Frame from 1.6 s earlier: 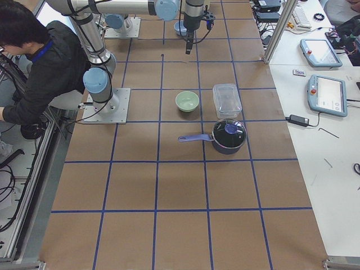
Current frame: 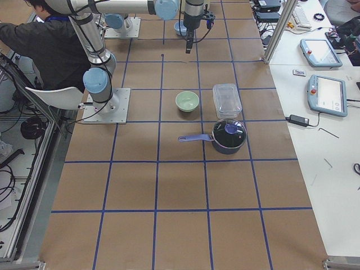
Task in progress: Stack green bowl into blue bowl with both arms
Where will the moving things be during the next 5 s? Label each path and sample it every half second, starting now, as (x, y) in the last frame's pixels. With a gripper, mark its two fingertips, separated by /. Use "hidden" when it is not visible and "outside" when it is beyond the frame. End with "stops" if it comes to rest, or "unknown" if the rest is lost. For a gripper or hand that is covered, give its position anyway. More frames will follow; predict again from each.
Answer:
robot's left gripper: outside outside outside outside outside outside outside outside outside/(188, 1) (181, 9)/(182, 16) (180, 18)/(181, 25)
robot's right gripper: (188, 42)/(188, 53) (188, 42)/(188, 53) (188, 42)/(188, 53) (188, 42)/(188, 53) (188, 42)/(188, 53) (188, 42)/(188, 53) (188, 41)/(188, 53) (188, 41)/(187, 52) (188, 41)/(187, 53) (190, 44)/(189, 55) (194, 53)/(193, 65)

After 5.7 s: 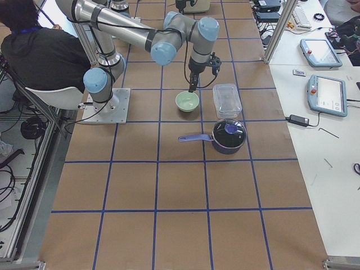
green bowl: (187, 101) (187, 101) (187, 101) (188, 101) (189, 100) (190, 100) (198, 88) (206, 69) (205, 52) (203, 46) (201, 48)
blue bowl: hidden hidden (196, 34) (196, 39) (195, 47) (195, 54) hidden hidden (195, 57) stops
robot's left gripper: (181, 23)/(181, 24) (189, 18)/(189, 19) (194, 33)/(194, 34) (194, 46)/(194, 47) (193, 50)/(193, 50) (200, 38)/(202, 42) (201, 7)/(201, 13) outside stops
robot's right gripper: (192, 77)/(191, 91) (190, 96)/(188, 109) (191, 101)/(189, 115) (191, 104)/(189, 117) (189, 105)/(188, 115) (189, 109)/(189, 110) (195, 101)/(195, 102) (206, 78)/(206, 78) (205, 57)/(205, 57) (199, 55)/(199, 56) (195, 59)/(195, 59)

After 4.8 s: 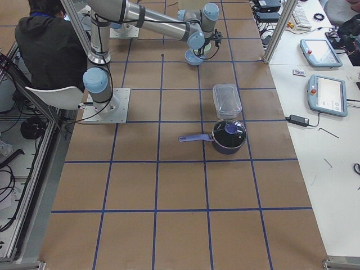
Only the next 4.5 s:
green bowl: (201, 47) (199, 50) (197, 53) stops
robot's right gripper: (197, 57)/(196, 58) (193, 60)/(193, 60) (195, 58)/(195, 61) (200, 51)/(200, 61) (208, 44)/(207, 56) (206, 40)/(203, 51) (198, 35)/(197, 47) (190, 35)/(189, 47) (187, 39)/(185, 49) (188, 39)/(186, 50)

